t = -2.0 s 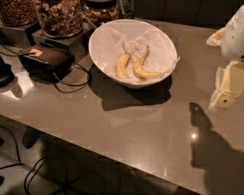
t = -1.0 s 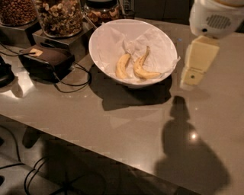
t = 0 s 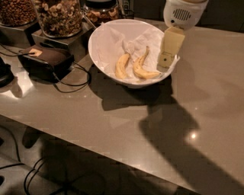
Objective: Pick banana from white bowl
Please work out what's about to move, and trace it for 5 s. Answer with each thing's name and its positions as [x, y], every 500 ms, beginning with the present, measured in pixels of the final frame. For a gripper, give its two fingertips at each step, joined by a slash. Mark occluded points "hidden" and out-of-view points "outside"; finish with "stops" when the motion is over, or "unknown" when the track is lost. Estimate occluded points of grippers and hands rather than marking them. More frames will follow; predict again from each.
robot gripper: [162, 70]/[168, 46] [158, 68]/[164, 45] [153, 65]/[159, 44] [148, 61]/[154, 41] [147, 61]/[153, 42] [143, 68]/[150, 50] [142, 70]/[149, 52] [140, 76]/[146, 57] [138, 79]/[144, 61] [138, 78]/[145, 60] [141, 74]/[149, 58]

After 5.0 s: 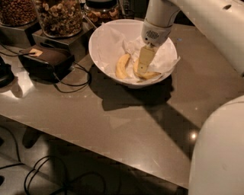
robot gripper: [141, 74]/[149, 58] [141, 74]/[150, 59] [138, 77]/[148, 62] [136, 78]/[147, 64] [136, 78]/[146, 65] [136, 77]/[146, 66] [136, 77]/[145, 67] [136, 79]/[144, 69] [137, 78]/[144, 69] [139, 77]/[145, 67] [141, 75]/[146, 66]

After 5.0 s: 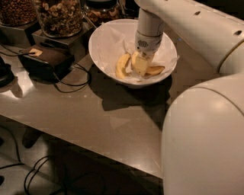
long-stemmed yellow banana: [144, 64] [144, 59] [145, 56] [145, 54] [146, 52] [153, 52] [162, 53] [168, 59] [173, 64] [178, 68] [178, 67]
robot gripper: [141, 75]/[146, 66] [142, 71]/[146, 62] [143, 70]/[147, 59] [144, 68]/[148, 58] [144, 67]/[149, 56] [151, 67]/[156, 56] [159, 69]/[164, 58] [165, 75]/[169, 63] [170, 82]/[175, 68] [174, 86]/[179, 71] [174, 85]/[179, 71]

